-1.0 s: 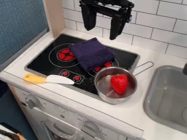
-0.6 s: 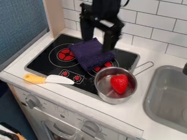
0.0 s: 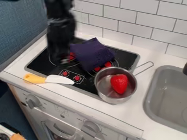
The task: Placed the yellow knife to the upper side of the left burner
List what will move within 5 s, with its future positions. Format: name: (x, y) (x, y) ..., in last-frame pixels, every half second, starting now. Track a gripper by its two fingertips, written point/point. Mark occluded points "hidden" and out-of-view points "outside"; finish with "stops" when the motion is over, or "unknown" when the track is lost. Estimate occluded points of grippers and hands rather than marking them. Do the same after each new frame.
toy knife with yellow handle: (49, 79) (49, 79) (49, 79) (48, 78) (44, 74) (34, 65) (28, 48) (51, 37) (81, 40) (88, 42) (88, 47)
black robot gripper: (59, 54)/(63, 65) (41, 64)/(39, 76) (37, 70)/(35, 81) (37, 74)/(36, 84) (32, 73)/(33, 81) (19, 67)/(23, 74) (15, 51)/(20, 58) (41, 41)/(45, 47) (74, 43)/(78, 49) (82, 43)/(86, 49) (82, 47)/(86, 54)

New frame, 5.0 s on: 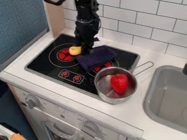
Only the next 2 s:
black robot gripper: (82, 47)/(86, 54) (70, 36)/(81, 47) (50, 37)/(66, 47) (26, 41)/(45, 51) (9, 40)/(30, 49)

